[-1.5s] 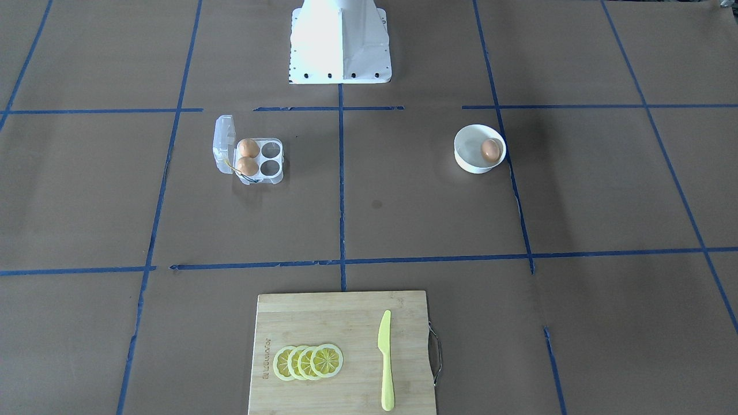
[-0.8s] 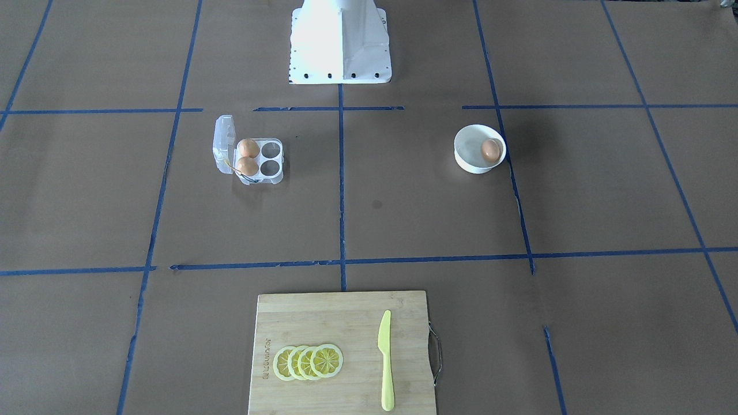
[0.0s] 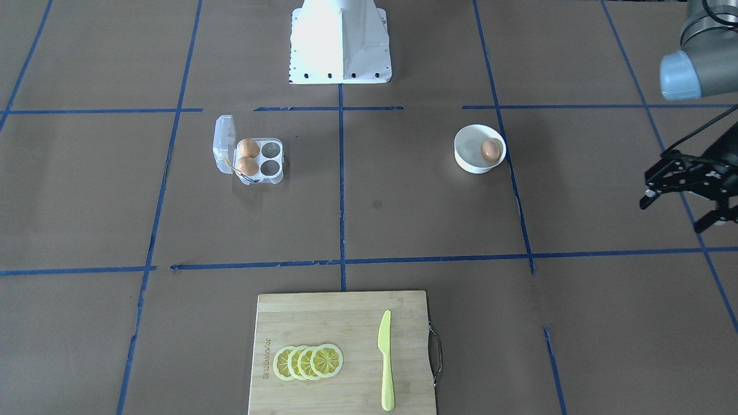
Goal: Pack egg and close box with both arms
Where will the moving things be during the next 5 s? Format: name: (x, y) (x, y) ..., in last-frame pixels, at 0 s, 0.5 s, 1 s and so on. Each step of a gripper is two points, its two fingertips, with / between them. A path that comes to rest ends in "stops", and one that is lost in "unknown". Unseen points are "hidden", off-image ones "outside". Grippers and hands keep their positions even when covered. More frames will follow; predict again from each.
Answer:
robot's left gripper: (697, 230)/(646, 208) (568, 183)/(527, 173) (517, 151)/(481, 151) (503, 148)/(471, 151) (502, 147)/(470, 151) (502, 148)/(471, 152) (498, 149)/(467, 153) (495, 151)/(465, 155) stops

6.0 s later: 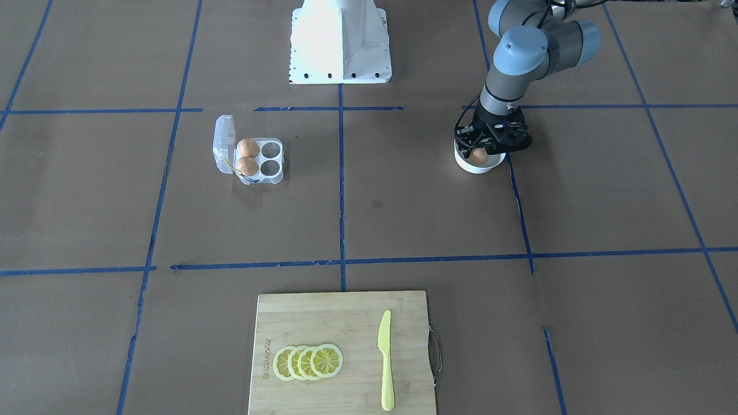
brown egg: (477, 154) (483, 148) (488, 141) (452, 137) (400, 138) (340, 146) (282, 152) (265, 158) (266, 162) stops
robot's left gripper: (486, 153)/(466, 157) (488, 157)/(470, 160) (494, 145)/(476, 147) (485, 130)/(466, 132) (408, 141)/(387, 139) (331, 160)/(312, 152) (278, 162)/(259, 150) (268, 165)/(250, 153) (272, 168)/(254, 157) (280, 167)/(248, 145) (281, 166)/(245, 140)

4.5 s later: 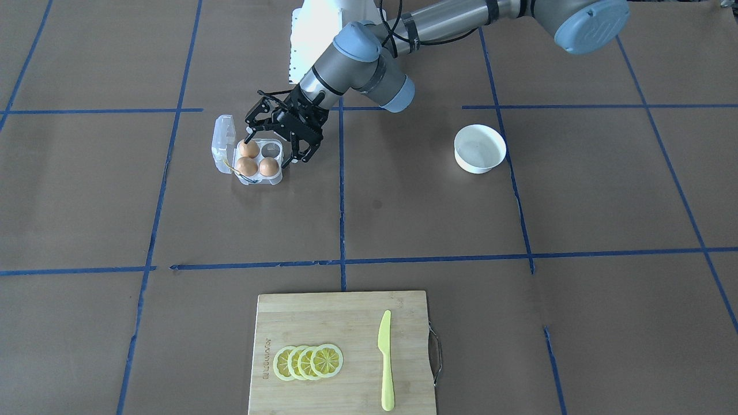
robot's left gripper: (280, 166)/(247, 144) (282, 167)/(246, 141) (335, 172)/(295, 148) (393, 166)/(347, 146) (476, 181)/(423, 163) (579, 204)/(519, 183) (638, 217)/(574, 195) (666, 221)/(602, 198) (737, 217)/(673, 198) outside outside
robot's right gripper: outside outside outside (42, 163)/(2, 170) (140, 155)/(120, 159) (178, 145)/(178, 145) (234, 142)/(234, 142) (281, 136)/(281, 136) (275, 147)/(245, 154) (170, 184)/(118, 189) (0, 178)/outside

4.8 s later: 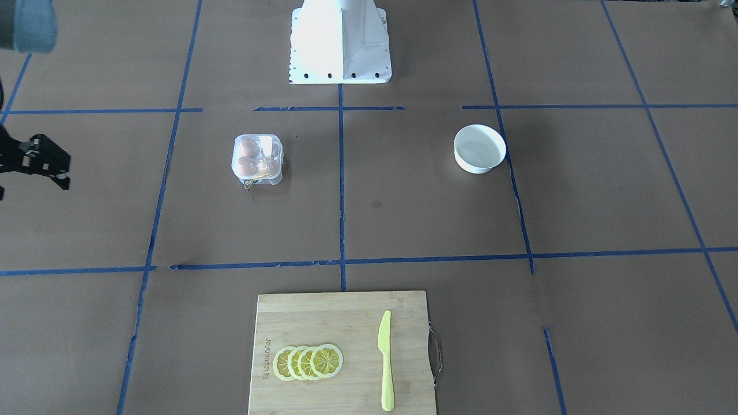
robot's right gripper: (71, 185)/(12, 194) outside outside outside outside outside outside outside outside stops

